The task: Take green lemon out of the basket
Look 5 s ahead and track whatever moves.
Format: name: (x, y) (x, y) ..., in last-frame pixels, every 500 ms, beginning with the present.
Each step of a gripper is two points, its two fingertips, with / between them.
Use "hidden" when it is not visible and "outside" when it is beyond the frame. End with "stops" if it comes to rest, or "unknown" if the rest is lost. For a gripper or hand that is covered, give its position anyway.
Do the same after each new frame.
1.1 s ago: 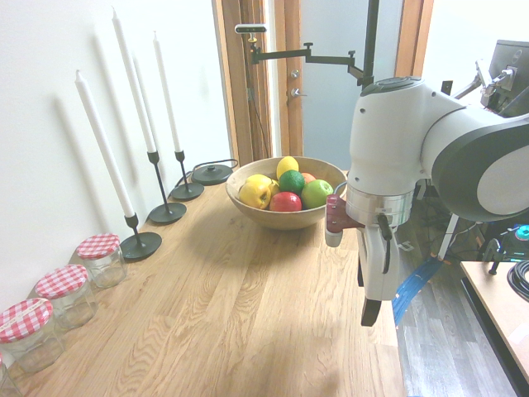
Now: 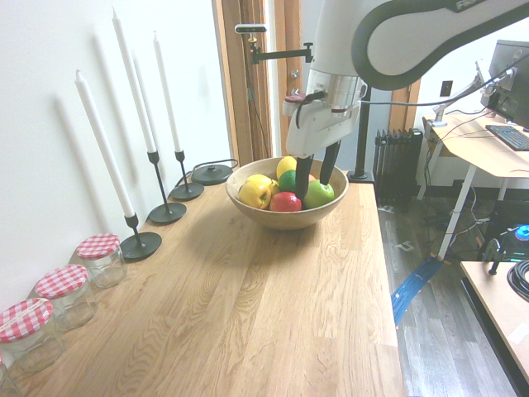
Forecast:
green lemon: (291, 183) (291, 183) (290, 181) (289, 180) (289, 180) (289, 180) (283, 191) (267, 219) (252, 247) (245, 273) (245, 290)
gripper: (321, 180)/(300, 193) (318, 159)/(293, 166) (326, 161)/(300, 167) (318, 180)/(292, 186) (310, 183)/(286, 188) (303, 178)/(279, 184) (296, 173)/(281, 177) (288, 136)/(277, 141) (263, 205)/(257, 220) (251, 270)/(244, 291) (255, 277)/(247, 297)

